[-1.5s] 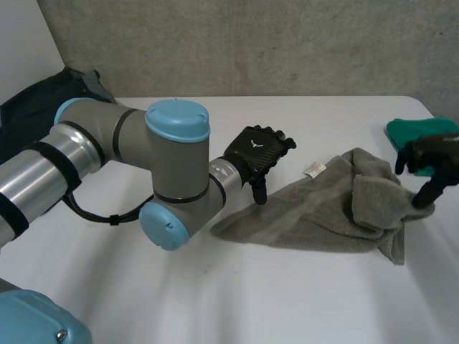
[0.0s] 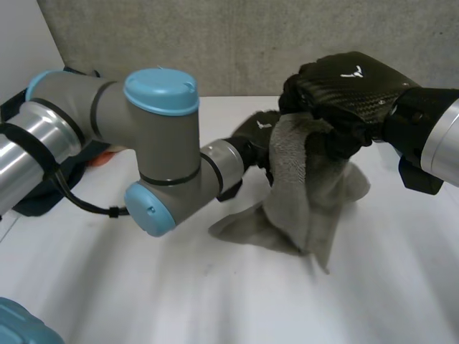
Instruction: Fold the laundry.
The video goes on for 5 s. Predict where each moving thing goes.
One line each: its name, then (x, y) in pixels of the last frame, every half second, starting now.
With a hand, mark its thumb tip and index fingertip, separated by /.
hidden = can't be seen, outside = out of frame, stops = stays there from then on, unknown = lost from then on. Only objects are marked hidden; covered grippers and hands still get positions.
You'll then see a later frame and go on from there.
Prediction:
gray towel: (301, 192) (276, 191) (250, 190) (238, 170) (244, 120) (245, 136) (245, 151) (246, 167) (252, 163) (258, 159) (255, 102)
left black-gloved robot hand: (273, 184)/(291, 149) (234, 189)/(248, 157) (194, 194)/(205, 166) (167, 160)/(175, 135) (159, 70)/(164, 44) (149, 99)/(154, 76) (139, 128)/(144, 108) (129, 156)/(134, 139) (123, 158)/(129, 140) (117, 161)/(124, 142) outside
right black-gloved robot hand: (311, 143)/(287, 119) (315, 171)/(294, 149) (318, 198)/(301, 178) (333, 186)/(319, 167) (366, 113)/(354, 93) (355, 142)/(339, 112) (345, 170)/(323, 130) (335, 199)/(308, 149) (346, 180)/(326, 147) (356, 162)/(343, 145) outside

